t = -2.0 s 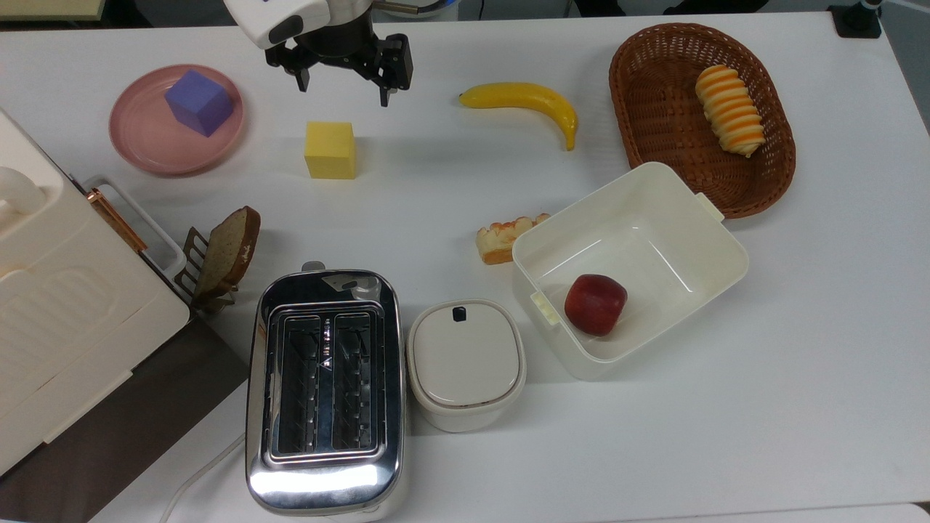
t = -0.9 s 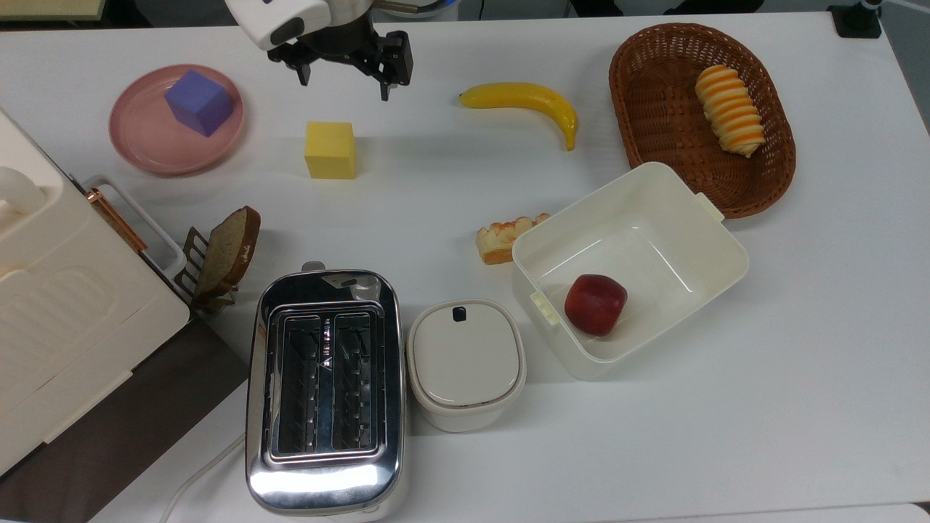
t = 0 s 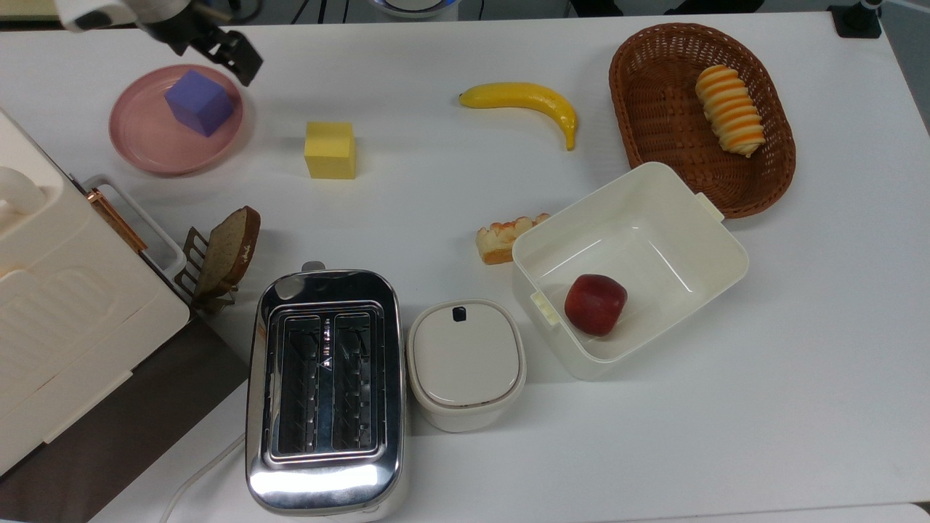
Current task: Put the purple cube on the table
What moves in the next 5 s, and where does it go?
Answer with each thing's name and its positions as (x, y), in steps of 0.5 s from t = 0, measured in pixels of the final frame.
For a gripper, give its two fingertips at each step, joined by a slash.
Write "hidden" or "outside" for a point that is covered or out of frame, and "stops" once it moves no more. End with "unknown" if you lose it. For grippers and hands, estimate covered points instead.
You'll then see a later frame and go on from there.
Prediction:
purple cube: (199, 103) (199, 103) (191, 99) (188, 97) (194, 91) (199, 87) (200, 92) (201, 93) (202, 86) (198, 79) (187, 81)
gripper: (185, 50)/(246, 79) (180, 79)/(231, 109) (159, 95)/(205, 124) (155, 93)/(202, 120) (163, 100)/(196, 113) (170, 91)/(182, 96) (160, 81)/(186, 89) (156, 91)/(212, 81) (196, 102)/(250, 87) (180, 91)/(227, 76) (160, 77)/(205, 61)

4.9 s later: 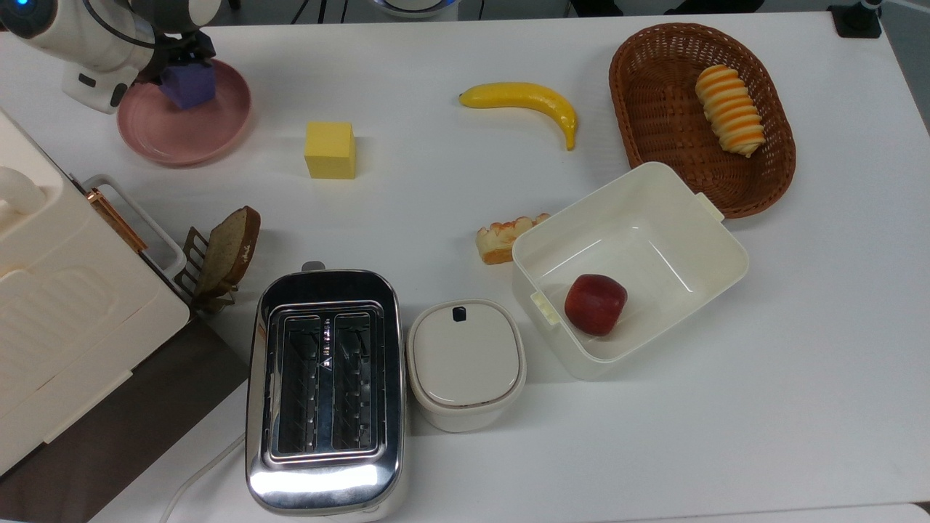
gripper: (160, 78)/(206, 61) (160, 79)/(207, 62) (171, 93)/(223, 70) (187, 88)/(207, 78) (177, 72)/(178, 72) (159, 74)/(173, 69) (104, 62)/(171, 63) (108, 51)/(173, 71) (128, 14)/(198, 35) (160, 2)/(226, 23) (129, 21)/(189, 38)

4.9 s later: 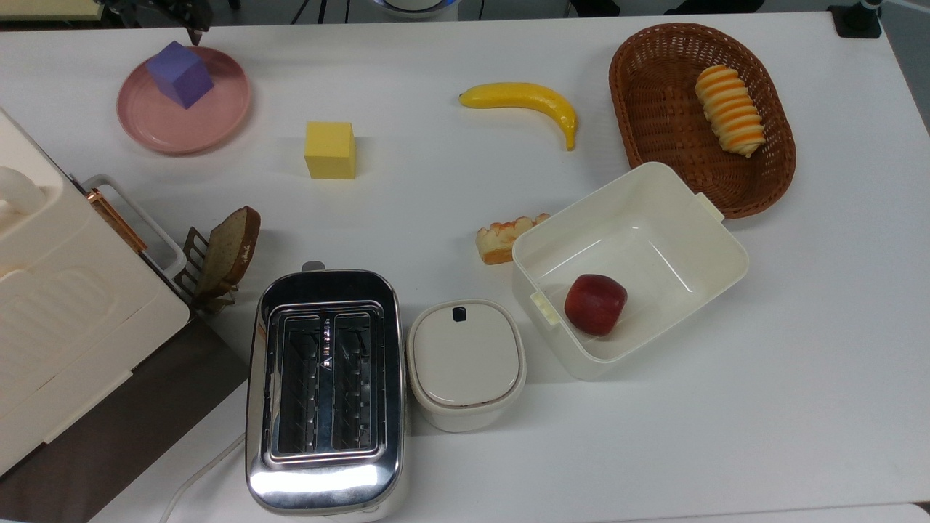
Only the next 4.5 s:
purple cube: (179, 74) (179, 74) (179, 74) (183, 76) (205, 80) (263, 102) (343, 133) (374, 151) stops
yellow cube: (330, 150) (330, 150) (330, 150) (330, 150) (330, 150) (338, 153) (376, 174) (406, 192) stops
gripper: (132, 23)/(194, 39) (130, 18)/(181, 45) (141, 30)/(186, 63) (148, 54)/(191, 88) (170, 79)/(199, 99) (260, 107)/(294, 123) (322, 128)/(357, 144) (356, 135)/(415, 159) (342, 115)/(408, 136) (296, 65)/(374, 73)

